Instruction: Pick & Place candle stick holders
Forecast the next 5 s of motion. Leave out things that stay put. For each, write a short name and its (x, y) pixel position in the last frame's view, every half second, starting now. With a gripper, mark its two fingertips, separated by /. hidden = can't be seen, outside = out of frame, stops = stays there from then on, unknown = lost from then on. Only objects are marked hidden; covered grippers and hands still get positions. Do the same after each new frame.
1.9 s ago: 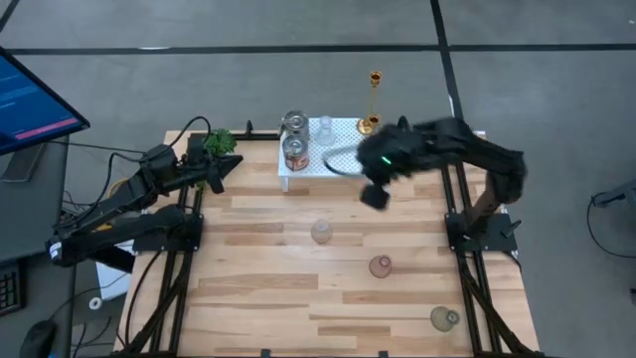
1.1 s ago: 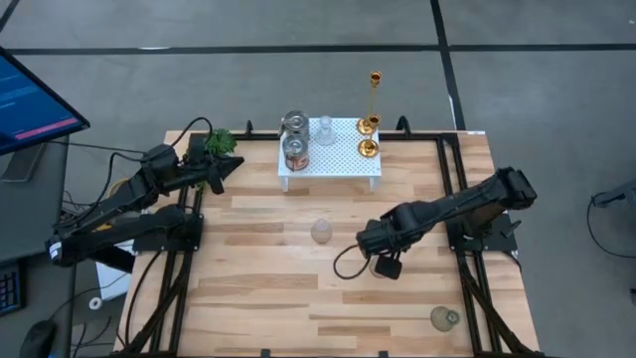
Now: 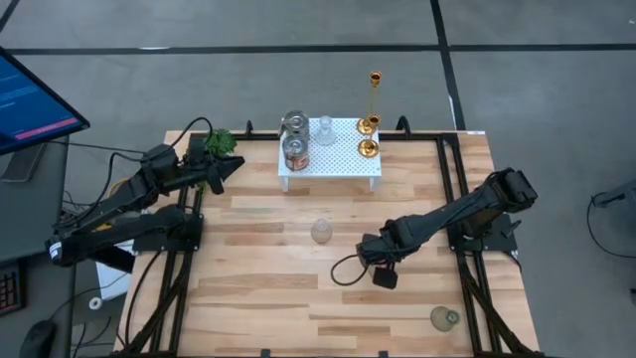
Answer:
robot's right gripper: (381, 272)/(386, 249) (381, 265)/(383, 253) (377, 264)/(379, 254) (357, 203)/(360, 193) (346, 165)/(352, 156) (340, 163)/(345, 153) (339, 163)/(343, 154) (340, 162)/(342, 152) (339, 160)/(342, 147) (338, 155)/(340, 142) (333, 144)/(335, 128)

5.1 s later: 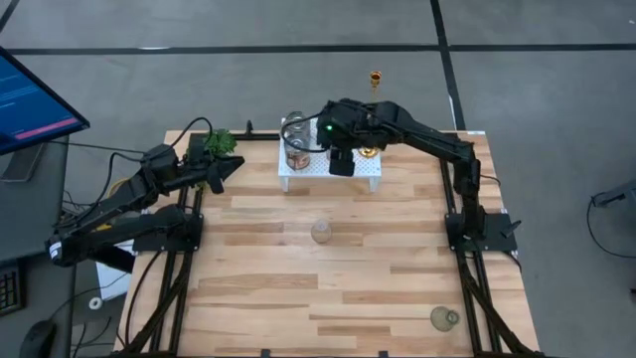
pink glass candle holder: (335, 156) hidden hidden (337, 147) hidden (339, 140) (343, 132) (344, 129) (344, 129) (344, 128) hidden
robot's right gripper: (332, 148)/(335, 131) (327, 158)/(327, 157) (333, 151)/(333, 151) (340, 141)/(340, 141) (336, 148)/(336, 148) (338, 139)/(338, 139) (340, 129)/(340, 129) (335, 124)/(335, 124) (343, 131)/(343, 131) (343, 123)/(343, 123) (340, 136)/(340, 136)

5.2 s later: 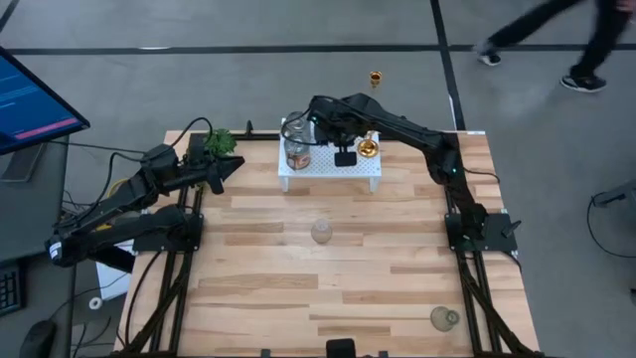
robot's left gripper: (244, 157)/(245, 159) (244, 157)/(245, 159) (244, 157)/(245, 159) (244, 157)/(245, 159) (244, 157)/(245, 159) (248, 158)/(249, 160) (249, 155)/(249, 157) (252, 166)/(253, 166) (278, 221)/(278, 221) (285, 254)/(284, 261) (314, 225)/(314, 243)
robot's right gripper: (341, 137)/(341, 137) (343, 131)/(343, 131) (341, 129)/(341, 129) (318, 131)/(318, 131) (317, 132)/(317, 132) (321, 131)/(321, 131) (320, 124)/(320, 124) (341, 130)/(341, 130) (381, 151)/(381, 151) (384, 158)/(384, 158) (386, 168)/(386, 168)

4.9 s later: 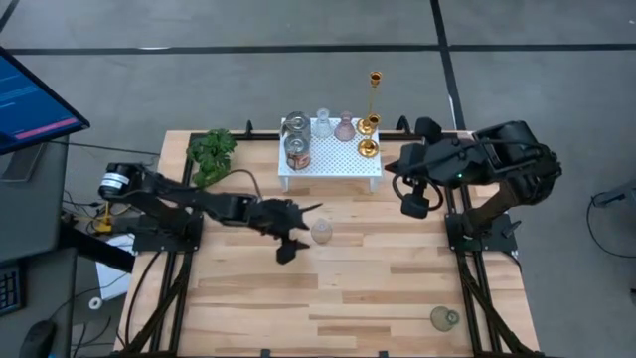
clear ribbed glass candle holder: (321, 231) (321, 231) (321, 231) (321, 231) (321, 225) (323, 212) (336, 180) (333, 156) (327, 150) stops
robot's left gripper: (311, 231)/(311, 249) (328, 218)/(326, 236) (330, 214)/(328, 232) (330, 220)/(328, 237) (329, 225)/(327, 236) (332, 214)/(332, 225) (331, 168)/(335, 179) (331, 146)/(337, 157) (327, 138)/(333, 148) (329, 143)/(335, 153) (329, 144)/(334, 154)
robot's right gripper: (386, 167)/(386, 167) (386, 176)/(386, 176) (387, 182)/(387, 182) stops

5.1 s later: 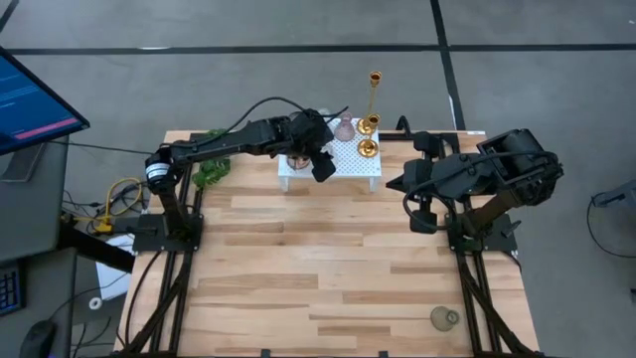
robot's left gripper: (329, 144)/(334, 154) (326, 144)/(331, 154) (328, 145)/(332, 156) (326, 142)/(332, 156) (324, 136)/(330, 150) (327, 127)/(333, 141) (280, 113)/(286, 132) (265, 125)/(268, 146) stops
robot's right gripper: (387, 185)/(387, 185) (387, 185)/(387, 185) (387, 185)/(387, 185) (387, 187)/(387, 187) (387, 187)/(387, 187) (387, 186)/(387, 186) (390, 250)/(390, 232) (433, 304)/(437, 285) (461, 340)/(461, 312) (449, 334)/(447, 308) (453, 335)/(451, 309)

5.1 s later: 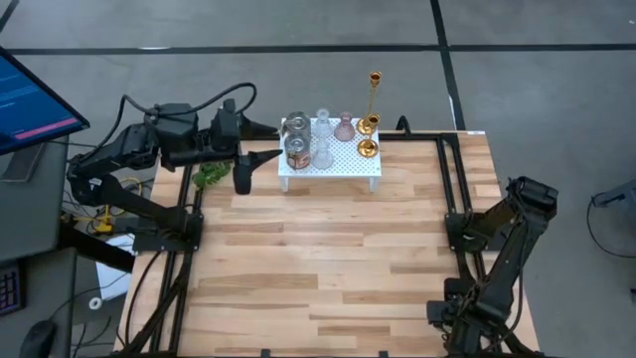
green glass candle holder: hidden hidden hidden (394, 286) (371, 216) (338, 177) (336, 166) (340, 157) (342, 156) (347, 158) (348, 158)
robot's left gripper: (265, 128)/(268, 148) (264, 124)/(268, 144) (263, 123)/(268, 143) (262, 134)/(268, 152) (257, 163)/(263, 178) (257, 174)/(264, 188) stops
robot's right gripper: (452, 336)/(450, 311) (451, 331)/(450, 312) (446, 325)/(446, 313) (407, 283)/(407, 272) (378, 221)/(379, 211) (343, 184)/(344, 173) (342, 168)/(342, 158) (345, 161)/(345, 150) (347, 159)/(347, 149) (352, 161)/(352, 151) (352, 161)/(351, 146)

